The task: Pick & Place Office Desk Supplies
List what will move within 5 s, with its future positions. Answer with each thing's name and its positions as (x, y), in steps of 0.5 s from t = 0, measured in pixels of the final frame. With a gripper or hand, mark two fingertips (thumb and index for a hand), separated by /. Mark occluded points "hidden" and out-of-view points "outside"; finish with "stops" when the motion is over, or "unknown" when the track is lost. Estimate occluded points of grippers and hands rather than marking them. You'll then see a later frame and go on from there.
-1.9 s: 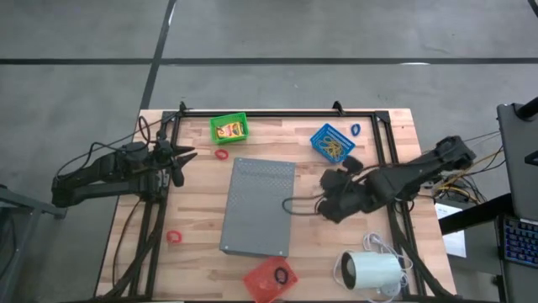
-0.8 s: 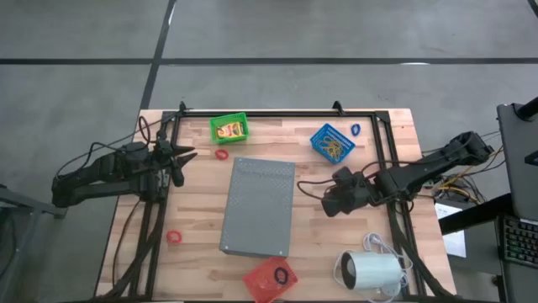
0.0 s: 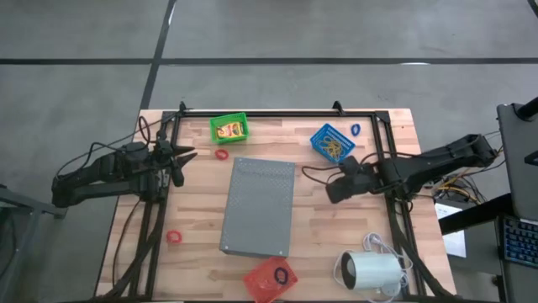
robot's right gripper: (334, 183)/(339, 180) (350, 178)/(356, 177) (369, 150)/(376, 150) (364, 136)/(371, 138) (360, 132)/(367, 134) (365, 127)/(372, 129) (355, 127)/(362, 129) (353, 106)/(359, 103) (365, 104)/(371, 101) (360, 102)/(364, 98) (360, 112)/(364, 109)

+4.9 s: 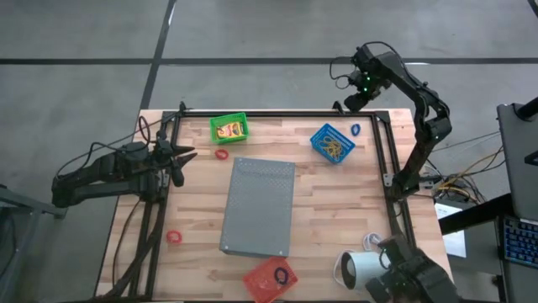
human hand: outside outside outside outside outside outside outside (371, 290)/(391, 287) (378, 282)/(396, 277) (384, 273)/(401, 268) (389, 255)/(406, 250)
robot's right gripper: (359, 106)/(364, 103) (356, 112)/(361, 110) (356, 117)/(362, 117) (341, 103)/(344, 105) (345, 97)/(350, 99) (345, 104)/(350, 105) (353, 118)/(359, 118) (353, 108)/(358, 109) (351, 108)/(357, 109) (348, 91)/(353, 92) (350, 78)/(355, 79)

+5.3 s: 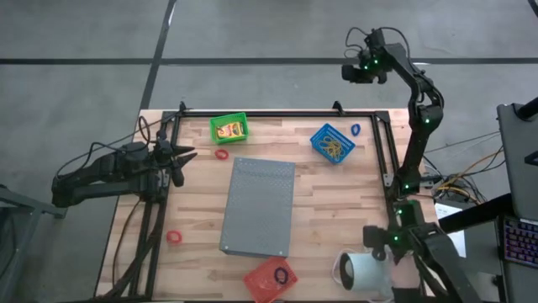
human hand: (389, 254)/(407, 249) (403, 269)/(418, 259) outside outside outside outside outside outside outside outside outside
robot's right gripper: (348, 83)/(353, 84) (354, 85)/(358, 84) (363, 92)/(368, 90) (365, 104)/(371, 102) (362, 109)/(367, 107) (344, 120)/(348, 118) (340, 133)/(344, 130) (344, 142)/(347, 139) stops

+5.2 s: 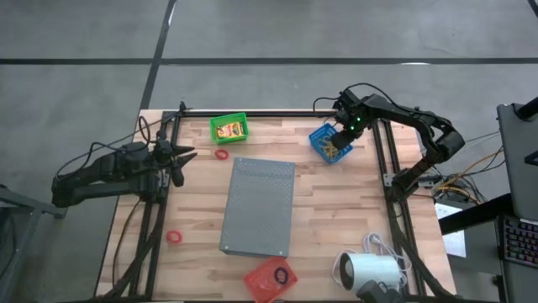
blue basket with rubber bands: (330, 143) (327, 143) (322, 142) (316, 141) (307, 142) (306, 141) (305, 141) (302, 141) stops
robot's right gripper: (344, 142)/(344, 142) (340, 144)/(340, 144) (337, 143)/(337, 143) (329, 143)/(330, 143) (319, 146)/(319, 146) (319, 145)/(319, 145) (323, 141)/(323, 141) (315, 145)/(315, 145) (312, 145)/(313, 146) (310, 138)/(313, 139) (330, 134)/(335, 134)

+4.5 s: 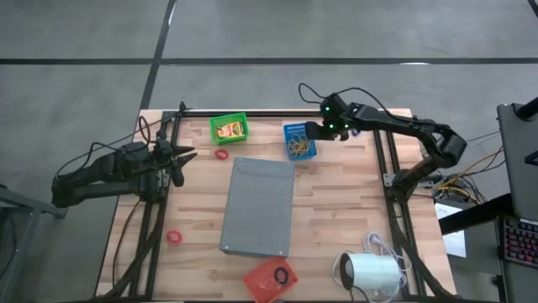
robot's right gripper: (310, 138)/(313, 139) (330, 134)/(335, 134) (341, 136)/(345, 134) (346, 137)/(349, 136) (347, 136)/(350, 134) (348, 136)/(352, 135) (351, 133)/(354, 134) stops

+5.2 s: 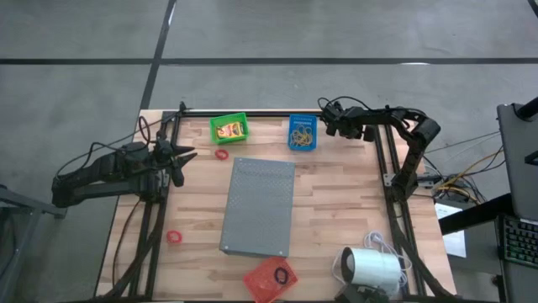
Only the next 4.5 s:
robot's right gripper: (351, 133)/(354, 133) (349, 133)/(352, 134) (349, 135)/(350, 135) (349, 135)/(349, 135) (346, 134)/(346, 134) (342, 132)/(342, 132) (341, 129)/(341, 129) (349, 124)/(349, 124) (345, 126)/(345, 126) (315, 124)/(315, 124)

